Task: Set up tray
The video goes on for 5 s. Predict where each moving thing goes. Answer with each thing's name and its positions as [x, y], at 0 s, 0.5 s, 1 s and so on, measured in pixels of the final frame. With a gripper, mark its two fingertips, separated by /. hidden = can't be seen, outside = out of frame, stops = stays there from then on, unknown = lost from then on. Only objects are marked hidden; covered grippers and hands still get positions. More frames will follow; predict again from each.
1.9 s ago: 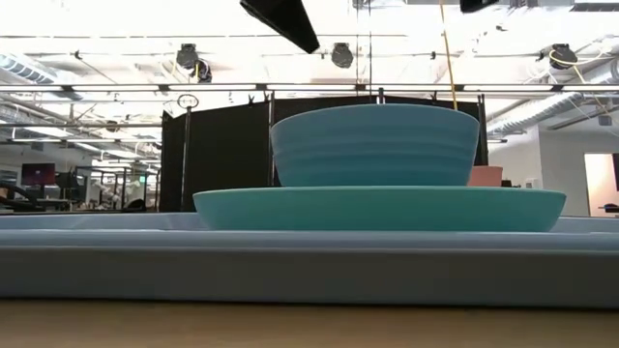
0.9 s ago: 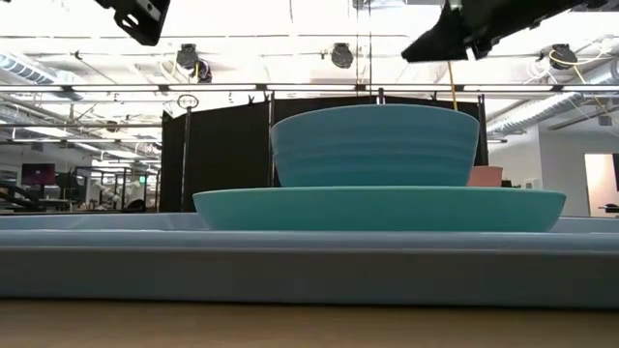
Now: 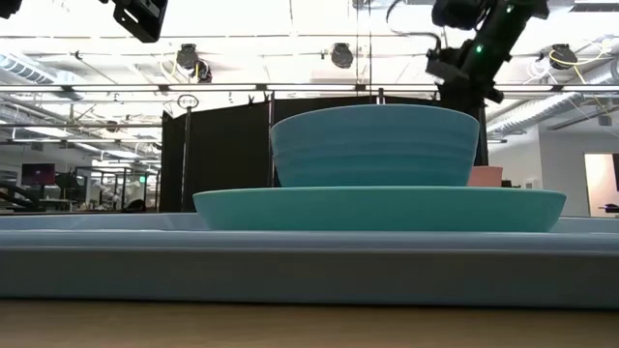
pink cup: [482, 192] [482, 192] [482, 192] [482, 192] [480, 187] [479, 181] [476, 171] [470, 157] [466, 148] [480, 158] [492, 172]
robot's right gripper: [436, 133]/[443, 134] [453, 152]/[461, 151] [460, 160]/[469, 159] [462, 170]/[470, 168] [462, 176]/[467, 175] [465, 175]/[465, 175] [461, 150]/[461, 150] [458, 135]/[458, 135] [457, 120]/[457, 120] [477, 127]/[477, 127] [487, 132]/[487, 132]

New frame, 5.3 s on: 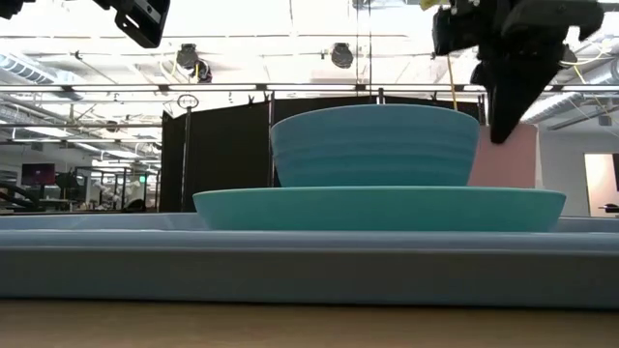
robot's right gripper: [493, 150]/[493, 150] [492, 154]/[492, 154] [493, 154]/[491, 154] [489, 153]/[487, 154] [490, 153]/[487, 154] [495, 153]/[491, 155] [489, 128]/[486, 132] [444, 48]/[443, 61] outside outside outside

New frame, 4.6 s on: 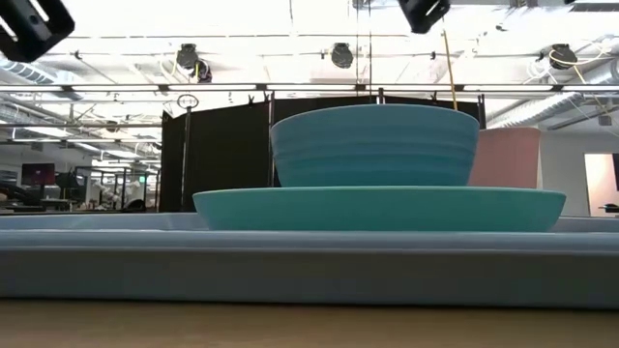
robot's left gripper: outside [51, 20]/outside outside outside outside outside outside outside outside outside outside

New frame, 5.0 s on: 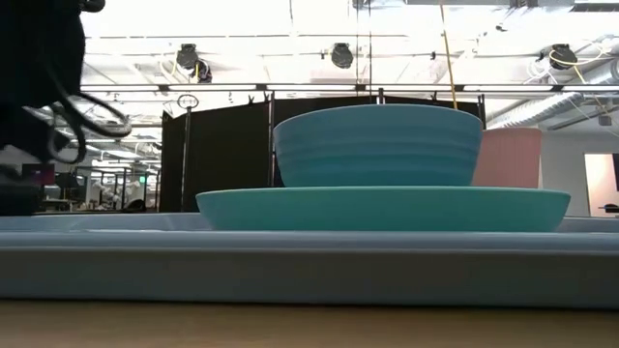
yellow cloth napkin: hidden [19, 203] [44, 195] [68, 187] [89, 185] [113, 185] [123, 195] [117, 211] [114, 217] stops
robot's left gripper: outside [1, 203]/[2, 203] [60, 171]/[61, 172] [125, 168]/[126, 168] [183, 166]/[184, 166] [206, 167]/[207, 167] [221, 167]/[226, 165] [232, 162]/[250, 153] [161, 163]/[162, 162] [129, 170]/[129, 169] [76, 236]/[76, 236]

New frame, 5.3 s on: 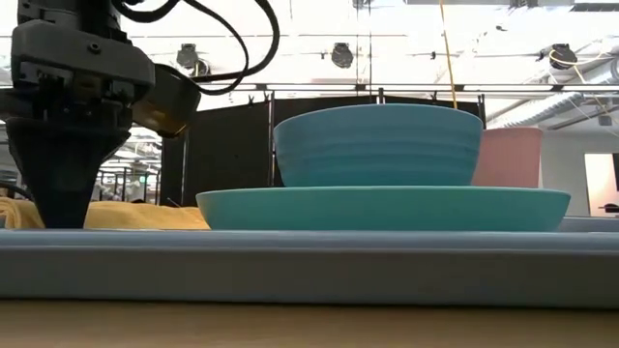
pink cup: [499, 181] [505, 181] [507, 181] [507, 181] [507, 181] [507, 181] [520, 181] stops
yellow cloth napkin: [114, 217] [112, 215] [111, 215] [111, 215] [111, 215] [111, 215] [119, 219] [144, 227] [150, 229] stops
blue-grey tray: [311, 259] [314, 262] [315, 263] [315, 263] [315, 263] [315, 263] [322, 271] stops
teal plate: [383, 211] [398, 211] [404, 212] [404, 212] [405, 212] [405, 212] [446, 213] [457, 214] stops
blue bowl: [378, 158] [391, 157] [396, 157] [396, 157] [396, 157] [396, 157] [431, 155] [441, 155] stops
robot's left gripper: [75, 255]/[75, 255] [122, 248]/[122, 248] [179, 229]/[180, 228] [147, 195]/[147, 195] [104, 215]/[104, 215] [94, 248]/[94, 248] [137, 260]/[137, 260] [198, 238]/[198, 238] [204, 225]/[204, 225] [148, 251]/[148, 251] [165, 242]/[166, 241]

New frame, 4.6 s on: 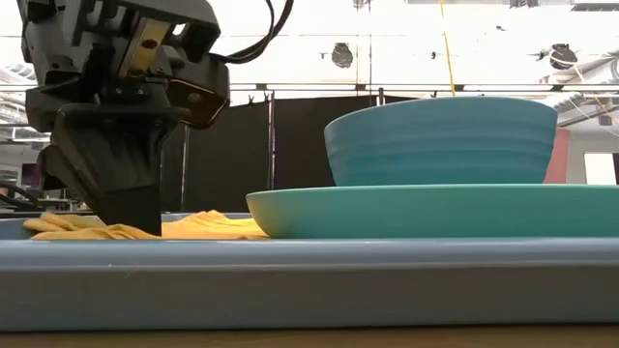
robot's left gripper: [149, 252]/[150, 252] [147, 247]/[147, 247] [134, 264]/[134, 263] [162, 253]/[163, 252] [186, 96]/[185, 89] outside [203, 1]/[205, 1] [174, 38]/[176, 39] [146, 54]/[148, 53] [146, 58]/[148, 57] [146, 61]/[147, 60]
robot's right gripper: outside outside outside outside outside outside/[339, 2] [348, 49]/[351, 51] [372, 101]/[377, 102] [390, 137]/[395, 138] [384, 125]/[385, 126] [431, 114]/[431, 114]

